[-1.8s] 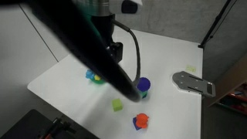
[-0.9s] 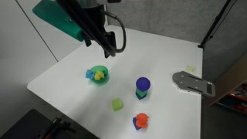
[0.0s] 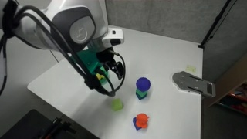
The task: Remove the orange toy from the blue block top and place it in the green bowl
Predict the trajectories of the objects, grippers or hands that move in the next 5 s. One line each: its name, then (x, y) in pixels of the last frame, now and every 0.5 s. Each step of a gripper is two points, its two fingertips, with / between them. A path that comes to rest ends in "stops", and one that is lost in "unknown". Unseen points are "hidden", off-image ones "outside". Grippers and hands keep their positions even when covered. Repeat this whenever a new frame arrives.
orange toy: (142, 120) (142, 120) (142, 120) (142, 120) (142, 120) (142, 120) (142, 120) (142, 120) (140, 117) (128, 98) (117, 80)
gripper: (120, 78)/(108, 71) (129, 99)/(118, 88) (139, 108)/(129, 96) (149, 114)/(139, 101) (151, 121)/(141, 108) (148, 124)/(139, 110) (149, 126)/(140, 112) (146, 126)/(141, 117) (144, 118)/(141, 114) (137, 100)/(134, 96) (120, 79)/(117, 77)

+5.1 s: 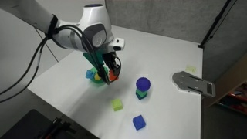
orange toy: (113, 76) (106, 71) (98, 66) (100, 67) (101, 68) (97, 69) stops
gripper: (116, 76)/(113, 73) (106, 66)/(104, 64) (100, 65)/(97, 63) (101, 64)/(98, 63) (103, 66)/(101, 65) (106, 66)/(100, 63) (106, 63)/(98, 59) (109, 58)/(100, 54) (112, 62)/(101, 57) (112, 60)/(98, 54) (111, 46)/(95, 41)

